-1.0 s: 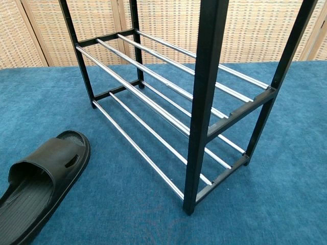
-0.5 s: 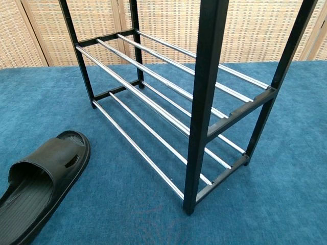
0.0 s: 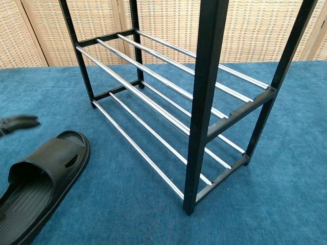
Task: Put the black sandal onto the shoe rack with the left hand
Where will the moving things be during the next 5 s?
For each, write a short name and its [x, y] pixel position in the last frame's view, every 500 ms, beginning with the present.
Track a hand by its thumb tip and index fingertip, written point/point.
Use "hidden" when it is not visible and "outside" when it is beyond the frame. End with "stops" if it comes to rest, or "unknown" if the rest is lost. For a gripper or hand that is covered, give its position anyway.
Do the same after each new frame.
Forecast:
black sandal: [39, 186] [39, 186] [40, 180] [41, 173] [41, 173] [41, 170] [43, 165] [43, 161] [42, 161] [42, 159] [38, 156]
black five-fingered robot hand: [4, 216]/[39, 124] [28, 241]/[63, 152] [14, 238]/[45, 149] [0, 228]/[16, 131] outside [0, 225]/[17, 145] [0, 207]/[12, 139] [0, 195]/[16, 132] [7, 187]/[25, 133] [15, 184]/[28, 146] [4, 182]/[17, 140]

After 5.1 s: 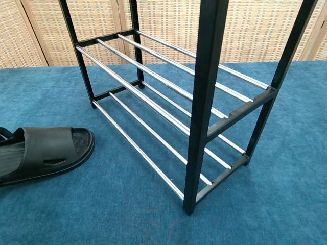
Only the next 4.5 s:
black sandal: [37, 155] [34, 119] [47, 99] [73, 95] [99, 94] [112, 90] [117, 95] [120, 101] stops
black five-fingered robot hand: [2, 181]/[15, 139] [0, 140]/[8, 100] [20, 118]/[29, 81] [56, 112]/[62, 81] [84, 111]/[87, 83] [100, 105]/[99, 80] [106, 109]/[101, 81] [101, 114]/[95, 80] [87, 118]/[85, 82] [33, 117]/[42, 74]

